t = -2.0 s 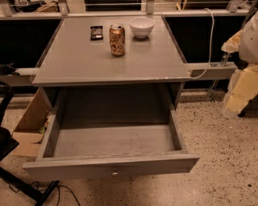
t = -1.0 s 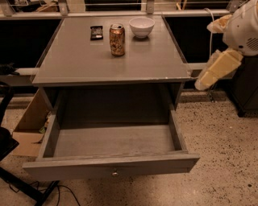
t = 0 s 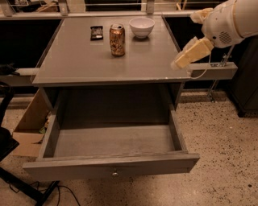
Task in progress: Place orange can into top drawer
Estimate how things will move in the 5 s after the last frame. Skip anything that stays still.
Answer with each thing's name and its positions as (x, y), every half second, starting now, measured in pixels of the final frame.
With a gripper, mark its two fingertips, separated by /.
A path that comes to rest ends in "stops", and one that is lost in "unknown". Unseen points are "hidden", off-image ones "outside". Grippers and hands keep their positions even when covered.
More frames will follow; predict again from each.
orange can: (117, 40) (117, 40) (117, 40) (117, 40) (117, 40) (117, 40) (117, 40) (120, 36) (128, 29) (135, 21) (150, 24)
robot gripper: (173, 66)/(191, 16) (162, 61)/(183, 18) (139, 54)/(162, 23) (126, 45)/(146, 16) (115, 40)/(134, 13) (108, 37)/(126, 14) (104, 37)/(121, 22) (109, 32)/(117, 23) (116, 24)/(124, 14) (122, 16)/(132, 6) (135, 21)/(146, 8)

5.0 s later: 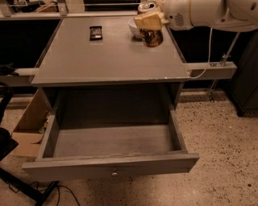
orange can: (150, 24) (162, 50) (165, 64) (152, 78) (135, 103) (123, 120) (119, 126) (118, 127) (119, 129) (121, 132) (122, 134)
robot gripper: (135, 21)/(146, 8) (147, 47)/(156, 32) (151, 62)/(159, 45) (139, 76)/(147, 61) (124, 101)/(131, 87) (112, 119)/(119, 105) (108, 126)/(115, 111) (107, 127)/(114, 111) (107, 133)/(116, 108) (108, 141)/(119, 104) (119, 138)/(129, 94)

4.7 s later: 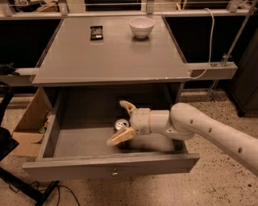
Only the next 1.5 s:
robot gripper: (108, 144)/(121, 102) (124, 135)/(134, 91) (140, 127)/(147, 79) (151, 122)/(155, 71)

